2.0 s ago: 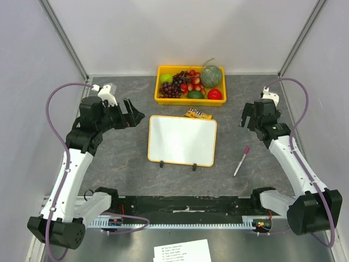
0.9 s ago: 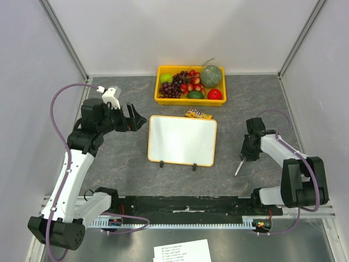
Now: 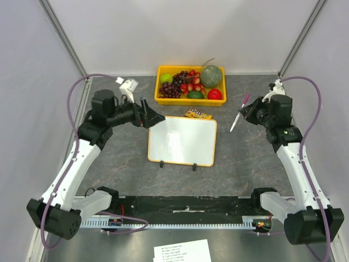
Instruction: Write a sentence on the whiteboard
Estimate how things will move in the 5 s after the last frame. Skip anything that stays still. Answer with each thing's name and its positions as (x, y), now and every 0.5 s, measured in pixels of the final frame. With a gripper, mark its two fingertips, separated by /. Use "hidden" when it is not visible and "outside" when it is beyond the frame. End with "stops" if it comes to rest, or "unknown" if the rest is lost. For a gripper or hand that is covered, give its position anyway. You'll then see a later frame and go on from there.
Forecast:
white marker with magenta cap: (240, 113) (234, 102) (234, 102) (212, 86) (186, 82) (179, 89) (178, 97) (178, 100) (178, 102) (179, 104) (188, 116)
robot's left gripper: (154, 114)/(165, 117) (208, 114)/(217, 118) (226, 118)/(226, 118) (205, 103)/(205, 103) (171, 98)/(171, 98) (169, 112)/(169, 112) (167, 119)/(167, 119) (167, 121)/(167, 121) (166, 123)/(166, 123) (166, 123)/(166, 123) (154, 126)/(163, 133)
robot's right gripper: (241, 110)/(241, 110) (236, 100)/(236, 100) (235, 99)/(235, 99) (223, 91)/(232, 95) (188, 98)/(190, 97) (177, 97)/(177, 94) (171, 105)/(171, 103) (170, 108)/(170, 107) (170, 109)/(170, 108) (172, 110)/(172, 110) (185, 116)/(185, 116)

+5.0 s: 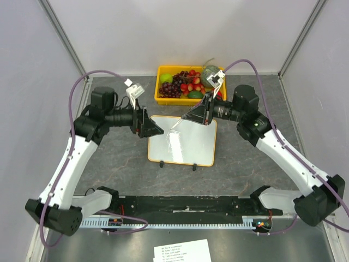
white marker with magenta cap: (187, 115) (203, 129) (210, 146) (207, 143) (203, 138) (202, 137) (201, 136) (202, 135) (203, 134) (205, 134) (206, 134)
yellow-framed whiteboard: (182, 141) (182, 141) (182, 141) (182, 141) (182, 141) (179, 138) (182, 142) (185, 148) stops
robot's left gripper: (156, 123)/(163, 131) (147, 145)/(158, 147) (153, 159)/(168, 160) (153, 166)/(166, 166) (158, 165)/(167, 165) (164, 164)/(165, 164) (168, 169)/(168, 169) (171, 178)/(174, 178) (170, 178)/(185, 179) (163, 163)/(180, 166) (161, 154)/(176, 155)
robot's right gripper: (183, 115)/(184, 115) (201, 128)/(201, 128) (206, 147)/(207, 147) (201, 144)/(201, 144) (199, 139)/(199, 139) (197, 138)/(198, 137) (197, 136)/(197, 136) (197, 136)/(198, 136) (198, 135)/(199, 134) (201, 135)/(201, 135) (202, 136)/(203, 135)

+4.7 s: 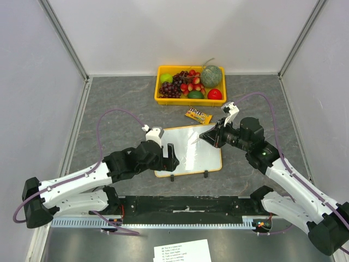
robot's left gripper: (161, 160)/(178, 162) (161, 152)/(175, 153) (160, 152)/(173, 152) (160, 152)/(173, 153) (160, 152)/(173, 153) (159, 152)/(173, 153) (156, 152)/(170, 154) (155, 152)/(169, 154) (154, 153)/(168, 155) (145, 151)/(159, 149) (151, 150)/(160, 149)

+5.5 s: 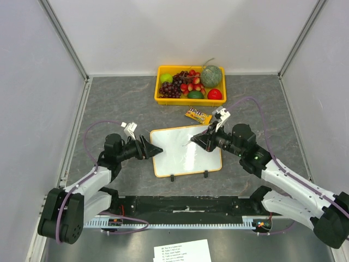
white marker with magenta cap: (197, 136) (186, 136) (181, 135) (177, 135) (174, 135) (174, 135) (174, 132) (175, 132) (176, 133) stops
robot's left gripper: (156, 149)/(162, 150) (157, 153)/(162, 154) stops
robot's right gripper: (192, 137)/(193, 137) (179, 137)/(179, 136) (174, 139)/(174, 138) (169, 136)/(170, 135) (166, 137)/(167, 137) (166, 136)/(167, 136) (168, 130)/(168, 130) (168, 130)/(169, 129) (170, 133)/(171, 132) (171, 136)/(171, 136) (172, 136)/(173, 135)

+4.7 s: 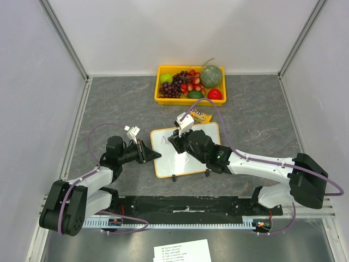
white marker with magenta cap: (177, 136) (177, 134) (178, 132) (182, 131) (181, 133) stops
robot's right gripper: (171, 137)/(171, 136) (172, 135)/(173, 135) (173, 130)/(174, 130) (175, 129)/(176, 129) (175, 134)/(176, 134) (174, 135)/(175, 135) (175, 134)/(176, 134) (177, 131)/(178, 131) (176, 131)/(176, 131) (175, 134)/(175, 133) (176, 135)/(176, 135)

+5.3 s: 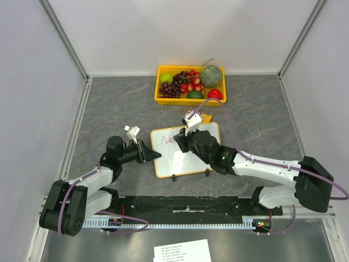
white marker with magenta cap: (183, 135) (185, 134) (185, 133) (185, 133) (185, 132) (186, 132) (186, 132) (187, 132) stops
robot's right gripper: (176, 135)/(177, 135) (179, 134)/(180, 133) (181, 133)/(181, 132) (180, 131)/(180, 131) (180, 131)/(180, 131) (181, 134)/(181, 134) (181, 134)/(182, 133) (182, 131)/(182, 130) (183, 133)/(183, 133) (183, 133)/(184, 133) (185, 129)/(185, 129)

